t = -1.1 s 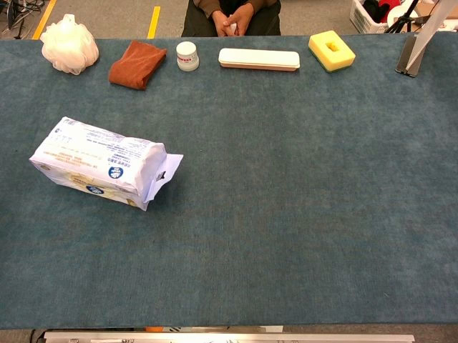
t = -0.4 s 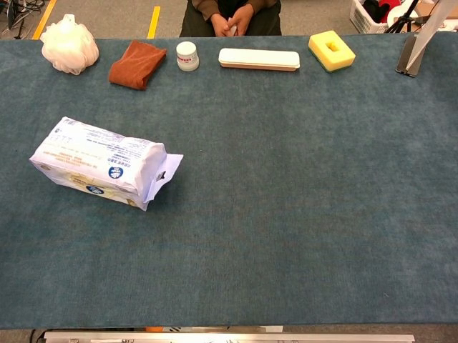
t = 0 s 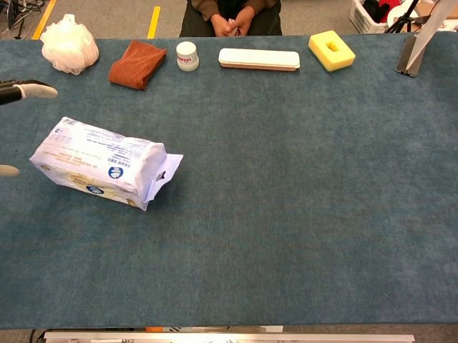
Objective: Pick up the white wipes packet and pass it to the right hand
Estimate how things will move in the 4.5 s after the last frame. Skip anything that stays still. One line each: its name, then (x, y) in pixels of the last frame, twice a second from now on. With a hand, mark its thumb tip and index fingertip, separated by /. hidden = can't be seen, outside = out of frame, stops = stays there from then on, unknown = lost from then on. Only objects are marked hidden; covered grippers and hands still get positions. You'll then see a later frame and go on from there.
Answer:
white wipes packet: (104, 164) (104, 164) (108, 169) (117, 154) (150, 111) (175, 104) (180, 107) (175, 111) (200, 96) (217, 88)
left robot hand: (19, 171)/(57, 94) (46, 178)/(90, 116) (73, 182)/(99, 139) (84, 166)/(104, 123) (112, 131)/(123, 79) (133, 128)/(143, 70) (137, 131)/(149, 73) (135, 134)/(148, 75) (102, 129)/(125, 56) (79, 120)/(99, 49)
right robot hand: outside outside outside outside (365, 119)/(343, 0) (283, 129)/(246, 5) (250, 135)/(210, 28) (230, 136)/(187, 49) (248, 126)/(210, 39) (270, 122)/(229, 28)
human hand on the left: (230, 24)/(231, 36) (230, 25)/(229, 38) (229, 25)/(229, 38) (229, 25)/(228, 38) (228, 25)/(228, 38) (228, 25)/(228, 38) (228, 21)/(225, 33) (225, 15)/(218, 26) outside outside

